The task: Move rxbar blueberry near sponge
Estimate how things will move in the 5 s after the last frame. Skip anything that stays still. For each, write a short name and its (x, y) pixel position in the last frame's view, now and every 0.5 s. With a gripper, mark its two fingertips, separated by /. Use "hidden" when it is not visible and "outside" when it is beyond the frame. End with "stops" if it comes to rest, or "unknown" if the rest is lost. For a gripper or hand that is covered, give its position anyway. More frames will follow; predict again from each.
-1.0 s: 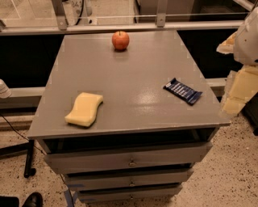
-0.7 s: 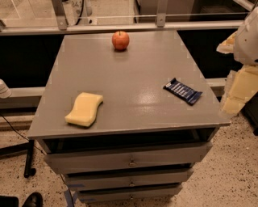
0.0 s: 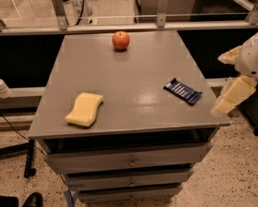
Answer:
dark blue rxbar snack bar: (183, 91) (183, 91) (183, 91) (183, 91) (182, 91) (182, 90) (183, 88) (175, 69) (172, 63) (157, 66) (142, 69)
robot gripper with yellow fingers: (215, 112)/(219, 59) (204, 108)/(215, 65) (193, 108)/(208, 72) (184, 108)/(199, 78) (179, 103)/(192, 81) (178, 97)/(188, 81) (180, 91)/(186, 82) (173, 72)/(179, 62) (170, 68)/(175, 56) (156, 71)/(160, 58) (141, 74)/(145, 60)

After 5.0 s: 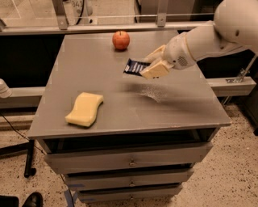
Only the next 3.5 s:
dark blue rxbar snack bar: (142, 69) (134, 76) (126, 83) (120, 89) (118, 93) (118, 96) stops
robot gripper with yellow fingers: (141, 74)/(145, 60) (134, 80)/(136, 66) (126, 87)/(127, 73) (120, 93)/(120, 79) (118, 97)/(117, 84) (120, 103)/(118, 78) (128, 108)/(125, 63) (151, 93)/(155, 49)

